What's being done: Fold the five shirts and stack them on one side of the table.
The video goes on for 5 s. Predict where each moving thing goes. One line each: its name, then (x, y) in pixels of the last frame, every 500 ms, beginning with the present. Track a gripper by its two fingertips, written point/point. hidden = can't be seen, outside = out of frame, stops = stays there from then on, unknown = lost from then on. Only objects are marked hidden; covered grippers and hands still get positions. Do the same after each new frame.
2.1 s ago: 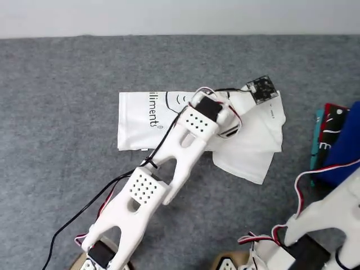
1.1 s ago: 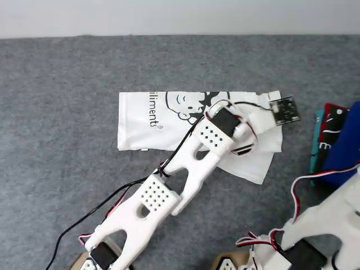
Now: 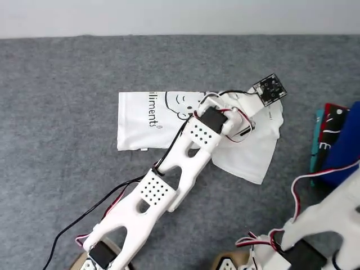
white printed T-shirt: (205, 127) (205, 127) (205, 127) (205, 127) (205, 127) (207, 129) (209, 132) (210, 133) (207, 131) stops
left gripper: (241, 133)/(244, 135) (231, 131)/(233, 133) (242, 138)/(245, 141) (241, 150)/(246, 156) (242, 164)/(250, 178) (246, 175)/(253, 188) (255, 183)/(258, 191) (261, 187)/(262, 189) (254, 164)/(255, 167) (245, 143)/(248, 147) (238, 142)/(241, 147)

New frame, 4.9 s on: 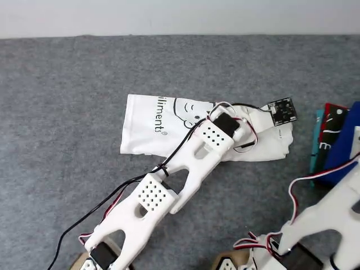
white printed T-shirt: (205, 129) (204, 129) (204, 129) (204, 129) (203, 129) (203, 129) (203, 129) (202, 129) (201, 128) (183, 135) (151, 146)
left gripper: (239, 142)/(243, 147) (232, 142)/(235, 145) (229, 140)/(232, 143) (223, 142)/(226, 145) (217, 143)/(220, 146) (197, 124)/(205, 128) (131, 117)/(149, 124) (123, 119)/(136, 124) (128, 122)/(134, 125) (113, 143)/(117, 145) (79, 155)/(82, 156)

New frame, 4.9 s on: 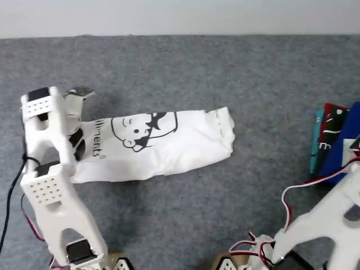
white printed T-shirt: (150, 147) (152, 143) (179, 142) (191, 140) (191, 138) (191, 137) (191, 137) (193, 139) (193, 139) (202, 154) (199, 152)
left gripper: (76, 159)/(79, 160) (89, 138)/(93, 139) (157, 139)/(161, 141) (204, 136)/(207, 138) (213, 129)/(218, 132) (173, 110)/(177, 113) (188, 132)/(194, 136) (222, 158)/(226, 162) (190, 140)/(195, 142) (202, 179)/(206, 183) (181, 163)/(185, 166)

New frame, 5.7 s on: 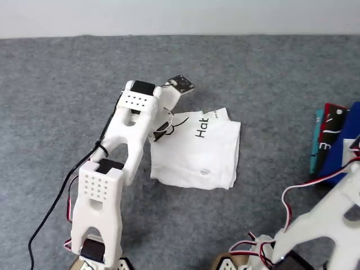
white printed T-shirt: (195, 150) (195, 150) (195, 150) (195, 150) (195, 150) (196, 147) (196, 142) (196, 141) (196, 141) (196, 141) (197, 143)
left gripper: (151, 139)/(156, 142) (152, 127)/(157, 129) (82, 132)/(86, 133) (49, 150)/(54, 150) (37, 157)/(42, 157) (37, 157)/(42, 157) (37, 157)/(42, 157) (37, 157)/(42, 157) (37, 160)/(43, 160) stops
right gripper: outside (319, 157)/(325, 159) (259, 146)/(263, 146) (241, 136)/(246, 136) (234, 134)/(238, 134) (232, 129)/(235, 128) (228, 119)/(232, 117) (219, 120)/(223, 118) (230, 150)/(234, 149) (231, 146)/(235, 145) (228, 159)/(232, 158)

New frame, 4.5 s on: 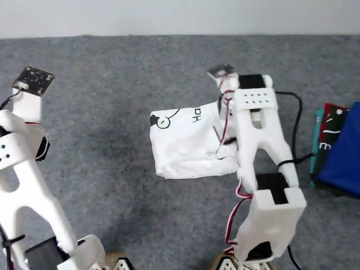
white printed T-shirt: (196, 141) (197, 143) (197, 143) (197, 143) (197, 143) (197, 143) (203, 144) (216, 147) (222, 147) (219, 145) (219, 145)
right gripper: (231, 146)/(235, 145) (228, 159)/(232, 158) (228, 120)/(232, 119) (223, 117)/(227, 115) (210, 125)/(229, 124) (206, 139)/(235, 140) (214, 146)/(242, 147) (234, 144)/(248, 142) (244, 139)/(249, 134) (237, 130)/(245, 125) (232, 134)/(239, 132)

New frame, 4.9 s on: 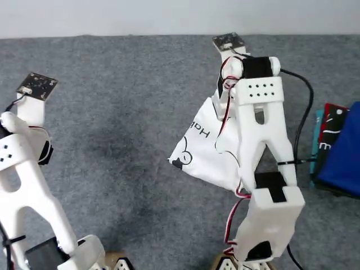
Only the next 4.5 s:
right gripper: (233, 123)/(241, 120) (224, 181)/(232, 181) (229, 181)/(236, 180) (237, 151)/(244, 150) (245, 133)/(251, 133) (244, 119)/(250, 118) (233, 138)/(256, 142) (228, 145)/(267, 163) (227, 145)/(258, 160) (227, 151)/(239, 152)

